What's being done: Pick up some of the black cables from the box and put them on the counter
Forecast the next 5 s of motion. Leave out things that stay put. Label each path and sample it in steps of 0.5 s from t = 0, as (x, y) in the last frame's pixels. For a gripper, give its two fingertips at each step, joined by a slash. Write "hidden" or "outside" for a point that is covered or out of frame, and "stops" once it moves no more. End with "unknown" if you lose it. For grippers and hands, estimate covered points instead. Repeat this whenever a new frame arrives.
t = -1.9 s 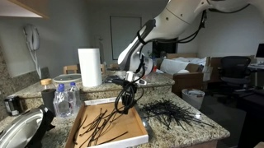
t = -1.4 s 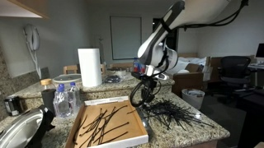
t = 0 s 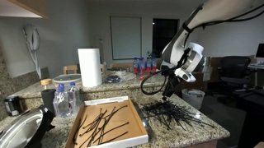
small bunch of black cable ties: (97, 120) (97, 120) (97, 120) (97, 120) (97, 120) (96, 119) (96, 119) (98, 117) (100, 115) (103, 113) (112, 106)
loose black cable ties: (103, 130) (103, 130) (103, 130) (103, 130) (103, 130) (101, 130) (100, 129) (98, 129) (97, 128) (98, 127) (101, 125)
shallow cardboard box: (108, 123) (108, 123) (108, 123) (108, 123) (108, 123) (106, 122) (105, 122) (103, 121) stops
gripper: (164, 100)/(164, 96) (148, 102)/(144, 93) (132, 95)/(124, 87) (112, 106)/(101, 101) (112, 115)/(100, 115) (110, 116)/(97, 117) (104, 117)/(96, 117) (101, 116)/(99, 116) (101, 116)/(100, 116) (103, 115)/(103, 114) (117, 102)/(117, 102)

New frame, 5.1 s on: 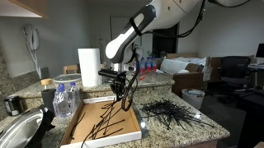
small bunch of black cable ties: (113, 104) (130, 100) (143, 103) (156, 99) (159, 99) (159, 104) stops
gripper: (119, 101)/(119, 101) (135, 100)/(134, 99) (150, 104)/(149, 103) (162, 100)/(162, 100) (163, 97)/(162, 97) (160, 100)/(159, 97) (152, 98)/(149, 91) (136, 94)/(129, 86) (127, 94)/(116, 88) (146, 91)/(130, 92) (151, 85)/(134, 88)

